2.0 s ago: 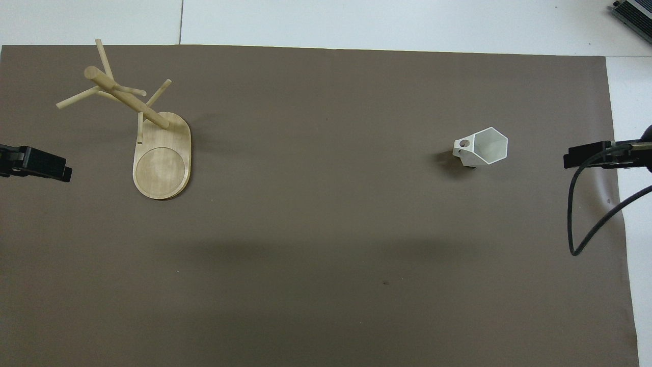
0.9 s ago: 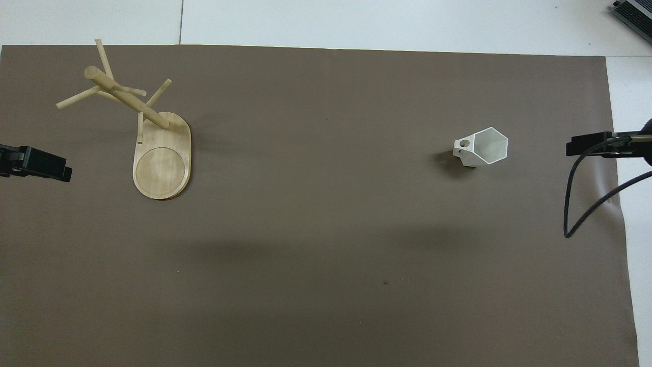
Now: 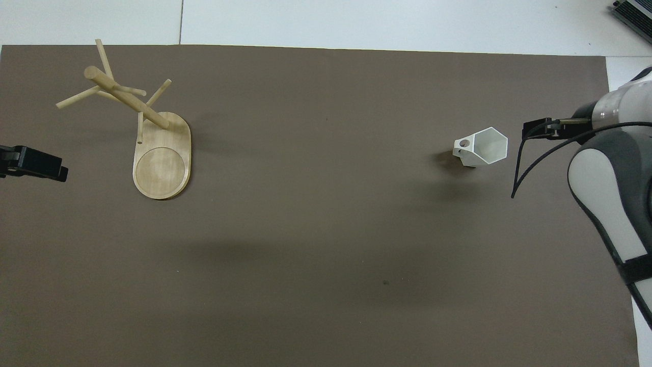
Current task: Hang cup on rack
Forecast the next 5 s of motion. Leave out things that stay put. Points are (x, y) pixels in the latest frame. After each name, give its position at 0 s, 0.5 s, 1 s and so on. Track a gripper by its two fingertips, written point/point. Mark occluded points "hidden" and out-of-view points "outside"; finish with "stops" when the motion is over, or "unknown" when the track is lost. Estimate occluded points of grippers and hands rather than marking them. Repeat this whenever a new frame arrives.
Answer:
white faceted cup: (481, 148) (481, 148) (481, 148) (480, 148) (472, 146) (444, 142) (398, 130) (344, 136) (300, 142) (252, 146) (198, 162)
robot's left gripper: (35, 173)/outside (24, 173)/outside (58, 173)/(1, 170) (55, 174)/outside (49, 174)/outside (46, 174)/outside (48, 174)/outside (45, 175)/outside (55, 165)/(4, 165) (48, 160)/(2, 153) (54, 153)/(14, 131)
robot's right gripper: (551, 139)/(511, 137) (532, 145)/(494, 142) (527, 148)/(491, 142) (506, 146)/(492, 144) (498, 146)/(497, 145) (477, 146)/(476, 146) (433, 125)/(432, 124) (353, 139)/(351, 139) (287, 142)/(285, 142) (237, 161)/(235, 160) (235, 164)/(233, 164)

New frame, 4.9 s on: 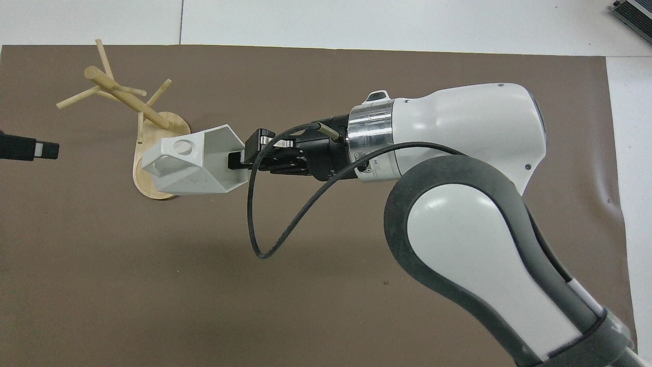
white faceted cup: (198, 162) (201, 163) (203, 164) (205, 165) (205, 165) (206, 166) (206, 167) (203, 171) (201, 161) (191, 151) (168, 138)
robot's left gripper: (52, 149)/(9, 135) (78, 171)/(50, 128) (138, 194)/(129, 137) (160, 207)/(153, 148) (184, 206)/(175, 149) (187, 208)/(177, 150) (195, 205)/(186, 156) (196, 202)/(188, 159) (199, 195)/(188, 153) (189, 185)/(174, 145) (173, 173)/(149, 143)
robot's right gripper: (235, 164)/(233, 163) (237, 165)/(236, 164) (240, 166)/(239, 165) (240, 166)/(239, 166) (241, 167)/(239, 166) (241, 168)/(240, 167) (239, 170)/(238, 170) (239, 172)/(237, 172) (244, 171)/(236, 168) (263, 173)/(226, 162) (328, 136)/(291, 120)

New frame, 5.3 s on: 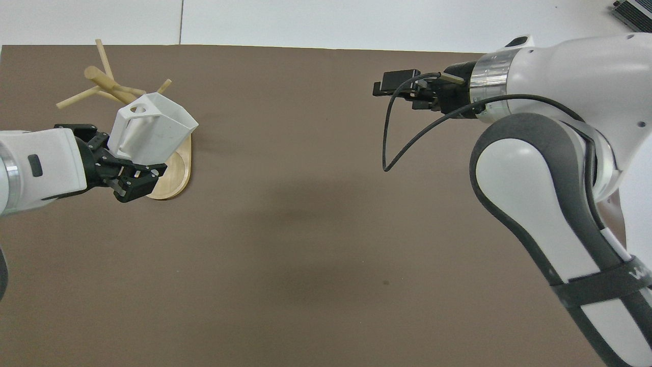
white faceted cup: (153, 131) (154, 126) (163, 121) (164, 107) (160, 100) (151, 99) stops
robot's left gripper: (160, 166)/(130, 142) (164, 161)/(132, 143) (178, 145)/(147, 132) (176, 130)/(146, 119) (174, 126)/(144, 117) (166, 123)/(137, 119) (165, 121)/(137, 122) (168, 119)/(129, 122) (126, 128)/(81, 129) (86, 165)/(29, 161) (63, 164)/(2, 160)
robot's right gripper: (401, 106)/(366, 92) (497, 105)/(454, 102) (554, 132)/(510, 131) (568, 146)/(521, 145) (601, 152)/(551, 148) (624, 167)/(569, 163) (619, 172)/(565, 169) (623, 170)/(569, 166) stops

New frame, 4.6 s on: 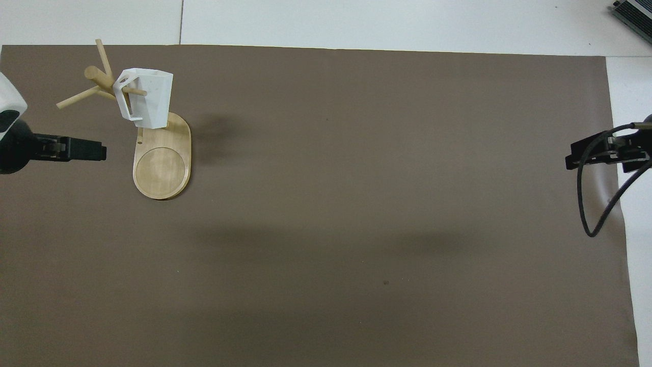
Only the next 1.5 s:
robot's left gripper: (83, 165)/(25, 160) (61, 165)/outside stops

